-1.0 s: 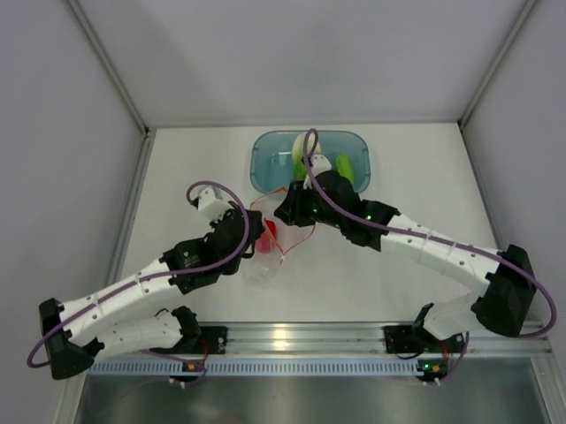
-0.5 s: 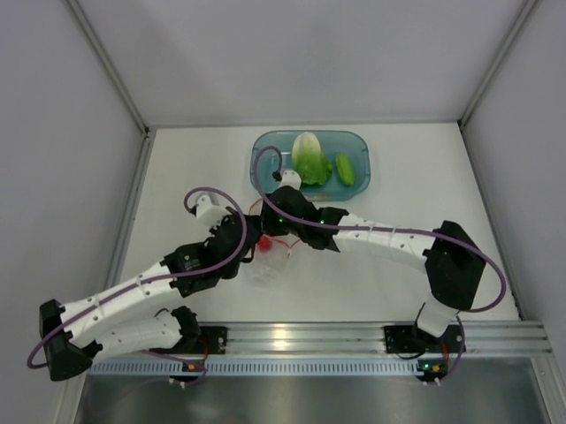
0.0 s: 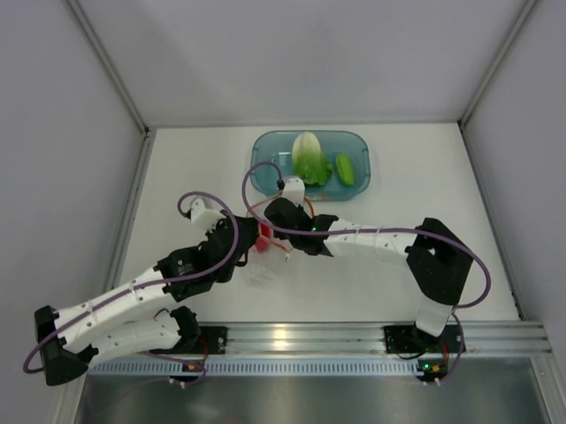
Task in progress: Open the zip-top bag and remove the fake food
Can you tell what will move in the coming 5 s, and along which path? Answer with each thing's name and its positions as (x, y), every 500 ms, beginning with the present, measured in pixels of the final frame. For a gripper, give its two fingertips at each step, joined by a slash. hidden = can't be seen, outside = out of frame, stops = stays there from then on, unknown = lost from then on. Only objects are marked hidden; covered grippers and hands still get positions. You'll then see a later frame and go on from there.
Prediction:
clear zip-top bag with orange zipper: (275, 240) (296, 238) (304, 239) (307, 239) (308, 238) (308, 236) (306, 233) (303, 230) (300, 230) (291, 241) (298, 247)
red fake bell pepper: (264, 237) (293, 231) (311, 235) (313, 233) (312, 232) (312, 230) (308, 227) (305, 223) (298, 222) (293, 219) (293, 212)
robot's left gripper: (255, 219)/(255, 219) (263, 222)/(263, 222) (267, 230)/(267, 230) (268, 230)/(268, 230) (268, 230)/(268, 230) (271, 229)/(271, 229) (272, 229)/(272, 229) (271, 228)/(271, 228) (263, 210)/(263, 210) (259, 207)/(259, 207) (270, 208)/(270, 208)
robot's right gripper: (276, 223)/(282, 223) (318, 212)/(324, 211) (310, 224)/(318, 220) (298, 227)/(317, 219) (302, 225)/(319, 219) (306, 222)/(324, 217) (298, 223)/(319, 217) (300, 224)/(319, 218) (290, 232)/(308, 222) (284, 237)/(301, 224) (288, 230)/(305, 217)

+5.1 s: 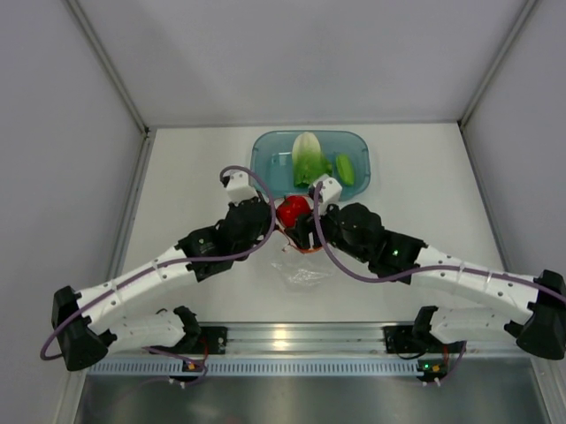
clear zip-top bag with orange zipper: (299, 247) (292, 239) (263, 215) (228, 209) (211, 209) (196, 205) (188, 211) (190, 211) (200, 194) stops
red fake bell pepper: (293, 211) (302, 192) (339, 147) (295, 156) (282, 177) (277, 170) (273, 164) stops
robot's left gripper: (272, 208)/(272, 208) (268, 210)/(268, 210) (231, 201)/(231, 201) (202, 196)/(202, 196) (174, 205)/(174, 205) (153, 190)/(153, 190) (168, 184)/(168, 184) (168, 183)/(195, 176) (147, 181)/(181, 165) (135, 212)/(171, 198) (135, 229)/(171, 219)
robot's right gripper: (286, 229)/(303, 215) (291, 207)/(309, 196) (323, 157)/(343, 156) (284, 163)/(302, 160) (264, 165)/(290, 156) (299, 163)/(329, 155) (348, 185)/(381, 179) (368, 196)/(403, 190) (388, 197)/(426, 195) (398, 203)/(437, 201) (407, 206)/(447, 205)

